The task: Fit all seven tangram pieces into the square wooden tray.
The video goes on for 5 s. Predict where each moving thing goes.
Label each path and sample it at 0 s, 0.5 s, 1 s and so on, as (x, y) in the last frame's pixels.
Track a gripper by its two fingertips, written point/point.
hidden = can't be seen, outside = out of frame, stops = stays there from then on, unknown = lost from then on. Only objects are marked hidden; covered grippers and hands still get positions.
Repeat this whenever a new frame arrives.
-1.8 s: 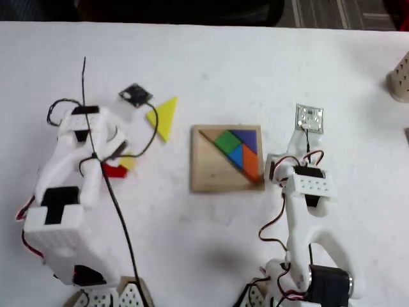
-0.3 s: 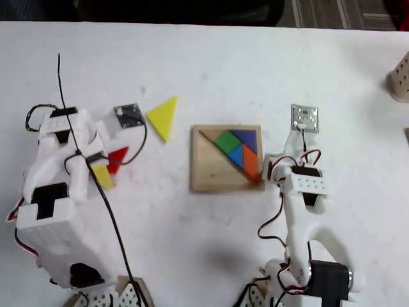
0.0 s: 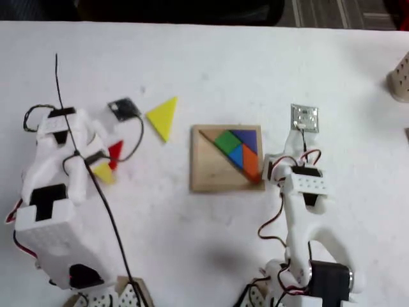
red triangle piece: (110, 157) (96, 170) (101, 166) (102, 166) (102, 166) (104, 159) (105, 151) stops
left gripper: (112, 183)/(107, 157) (119, 175)/(98, 161) (134, 160)/(98, 157) (136, 158)/(98, 157) (133, 163)/(98, 157) (124, 165)/(99, 155) (114, 164)/(100, 152) (107, 158)/(98, 147) (96, 154)/(94, 143) (82, 156)/(95, 141) (90, 159)/(100, 142)

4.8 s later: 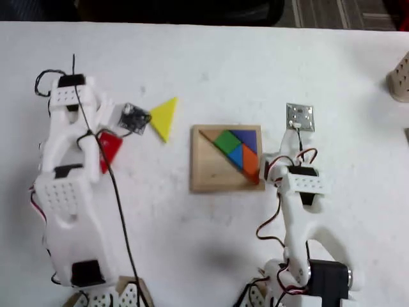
red triangle piece: (106, 148) (107, 150) (109, 152) (110, 153) (111, 153) (112, 153) (112, 153) (113, 155) (117, 163) (120, 167) (121, 167)
left gripper: (83, 157)/(99, 141) (100, 163)/(102, 143) (116, 170)/(104, 146) (128, 173)/(106, 148) (121, 164)/(105, 148) (115, 158)/(104, 147) (114, 159)/(104, 144) (117, 172)/(108, 150) (123, 177)/(112, 155) (130, 173)/(114, 158) (130, 169)/(113, 158)

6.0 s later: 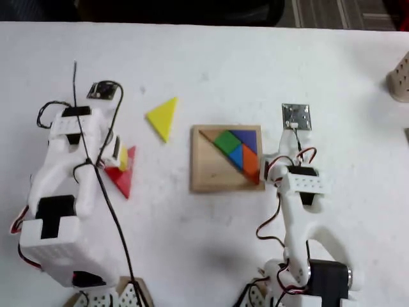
red triangle piece: (122, 171) (144, 176) (154, 177) (166, 179) (174, 183) (175, 187) (177, 191) (177, 191) (176, 190) (174, 190) (173, 196)
left gripper: (124, 169)/(114, 162) (144, 179)/(134, 169) (155, 177)/(144, 169) (170, 175)/(157, 171) (175, 176)/(163, 172) (169, 174)/(159, 171) (163, 173)/(155, 170) (178, 186)/(163, 179) (187, 194)/(168, 184) stops

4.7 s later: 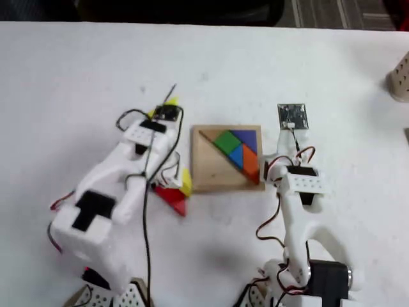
red triangle piece: (173, 190) (173, 200) (168, 205) (147, 208) (135, 211) (135, 212) (135, 212) (135, 211) (141, 210) (148, 210) (147, 209)
left gripper: (189, 195)/(167, 185) (189, 196)/(172, 186) (181, 196)/(166, 185) (158, 195)/(146, 184) (145, 194)/(134, 186) (139, 201)/(129, 192) (130, 220)/(124, 209) (129, 220)/(125, 209) (135, 223)/(131, 210) (143, 228)/(139, 214) (142, 234)/(141, 215)

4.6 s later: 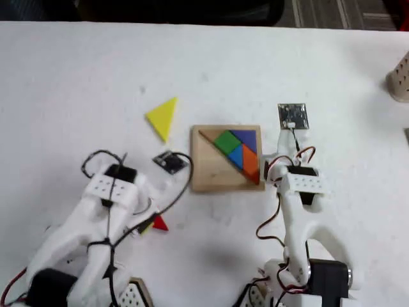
red triangle piece: (148, 210) (147, 209) (142, 201) (143, 196) (149, 178) (150, 176) (151, 174) (152, 173) (152, 173) (154, 172) (158, 170)
left gripper: (144, 232)/(140, 216) (142, 235)/(141, 215) (137, 224)/(135, 206) (138, 217)/(135, 201) (141, 187)/(135, 180) (138, 181)/(131, 176) (134, 175)/(127, 172) (138, 171)/(126, 169) (153, 171)/(129, 169) (160, 174)/(135, 169) (163, 179)/(144, 169)

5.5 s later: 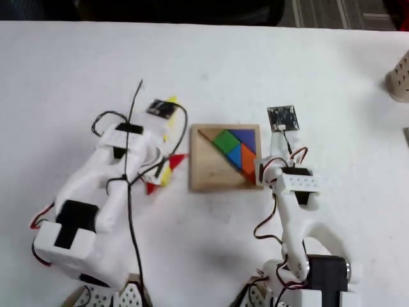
red triangle piece: (161, 168) (162, 163) (161, 161) (161, 161) (161, 162) (160, 162) (164, 166) (178, 178) (187, 185) stops
left gripper: (165, 185)/(153, 169) (163, 180)/(153, 164) (171, 164)/(156, 155) (173, 168)/(155, 152) (170, 171)/(155, 154) (167, 167)/(154, 153) (168, 168)/(157, 157) (180, 184)/(171, 171) (193, 191)/(183, 177) (198, 191)/(184, 178) (198, 192)/(181, 178)

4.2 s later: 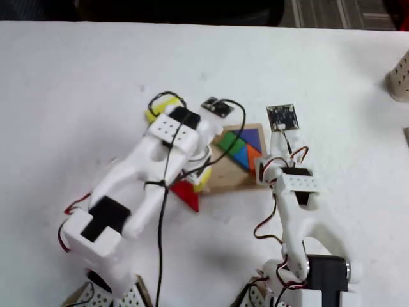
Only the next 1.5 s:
left gripper: (198, 190)/(186, 177) (198, 191)/(183, 178) (198, 193)/(180, 178) (198, 194)/(176, 179)

